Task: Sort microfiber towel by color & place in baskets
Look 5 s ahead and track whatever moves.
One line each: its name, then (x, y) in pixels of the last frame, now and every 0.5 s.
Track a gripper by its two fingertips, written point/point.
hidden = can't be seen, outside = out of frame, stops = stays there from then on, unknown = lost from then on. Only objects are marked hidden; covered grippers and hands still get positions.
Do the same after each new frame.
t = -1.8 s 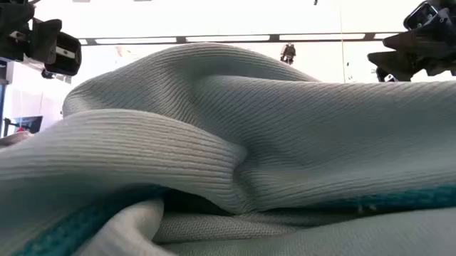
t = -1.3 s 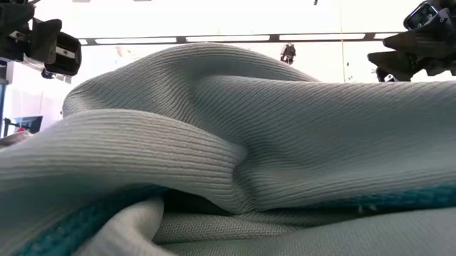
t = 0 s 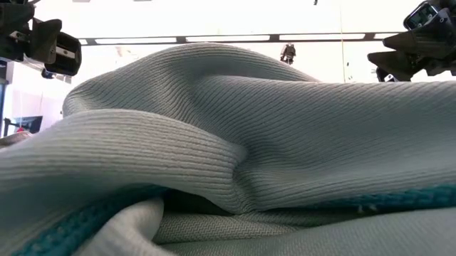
robot's left gripper: (52, 19)/(28, 8) (52, 19)/(28, 8) (52, 19)/(28, 8) (52, 20)/(28, 9) (73, 30)/(55, 21) (106, 49)/(107, 45) (106, 45)/(106, 37) (101, 18)/(97, 6) outside outside outside
robot's right gripper: (381, 58)/(369, 69) (380, 57)/(368, 68) (374, 55)/(364, 68) (370, 51)/(362, 67) (354, 62)/(352, 76) (348, 71)/(351, 83) (348, 72)/(351, 83) (348, 61)/(349, 74) (347, 3)/(346, 16) outside outside

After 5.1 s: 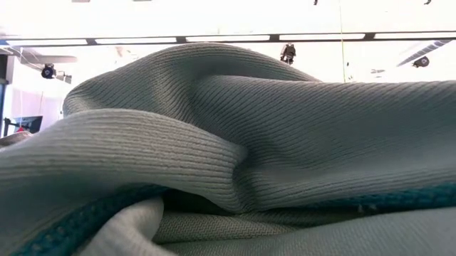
robot's left gripper: outside outside (137, 4)/outside (150, 30)/(150, 25) (159, 17)/(159, 12) stops
robot's right gripper: outside outside outside (384, 26)/(387, 31) outside outside outside outside outside outside outside

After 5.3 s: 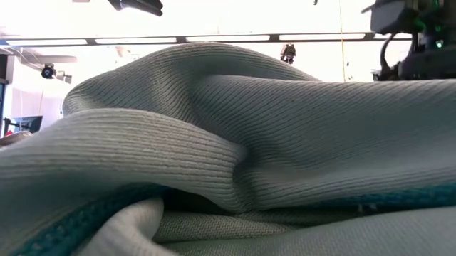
beige waffle towel 1: hidden (406, 100) (358, 71) (342, 57) (349, 56) (343, 55) (339, 55) hidden hidden hidden hidden
robot's left gripper: (161, 14)/(161, 9) (161, 14)/(161, 9) (161, 14)/(160, 9) (161, 16)/(161, 11) (161, 17)/(161, 12) (161, 17)/(161, 13) (161, 17)/(161, 13) (161, 17)/(161, 13) (161, 17)/(161, 13) (148, 21)/(147, 18) (130, 18)/(128, 15)
robot's right gripper: (447, 140)/(447, 140) (391, 64)/(392, 64) (336, 0)/(337, 1) outside outside outside outside (326, 0)/(332, 1) (320, 46)/(323, 47) (294, 83)/(298, 83) (275, 98)/(280, 97)

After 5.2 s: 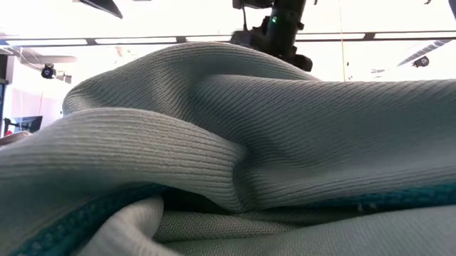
beige waffle towel 2: hidden hidden hidden hidden hidden hidden (254, 68) (273, 65) (294, 63) (315, 60) (328, 67)
robot's left gripper: (123, 18)/(120, 16) (111, 13)/(109, 11) (115, 8)/(114, 4) (116, 7)/(114, 3) (116, 7)/(114, 4) (116, 7)/(114, 4) (116, 6)/(113, 4) (119, 1)/outside outside outside outside
robot's right gripper: (260, 95)/(265, 96) (249, 88)/(255, 92) (264, 115)/(272, 117) (267, 122)/(270, 123) (264, 118)/(264, 118) (250, 67)/(250, 67) (252, 30)/(252, 30) (272, 28)/(272, 28) (298, 6)/(298, 6) outside (315, 15)/(315, 15)

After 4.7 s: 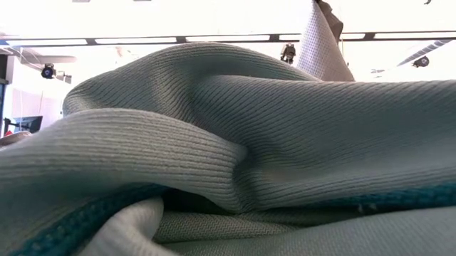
beige waffle towel 2: (324, 58) (330, 73) (333, 81) hidden hidden hidden hidden hidden hidden hidden hidden
robot's right gripper: (314, 4)/(314, 4) (320, 26)/(320, 26) (337, 41)/(337, 41) (336, 44)/(338, 43) (335, 52)/(338, 53) (318, 50)/(321, 52) (287, 53)/(291, 56) (286, 111)/(291, 112) (277, 135)/(285, 136) (259, 147)/(269, 148) (261, 172)/(270, 169)

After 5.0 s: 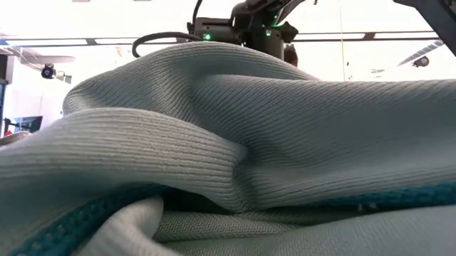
green towel with teal trim: hidden hidden hidden hidden hidden hidden (143, 47) (141, 37) (144, 36) (147, 36) (148, 36)
robot's right gripper: (261, 173)/(271, 171) (258, 171)/(265, 170) (250, 161)/(251, 161) (230, 127)/(230, 127) (194, 58)/(194, 58) (185, 30)/(185, 30) outside outside outside stops

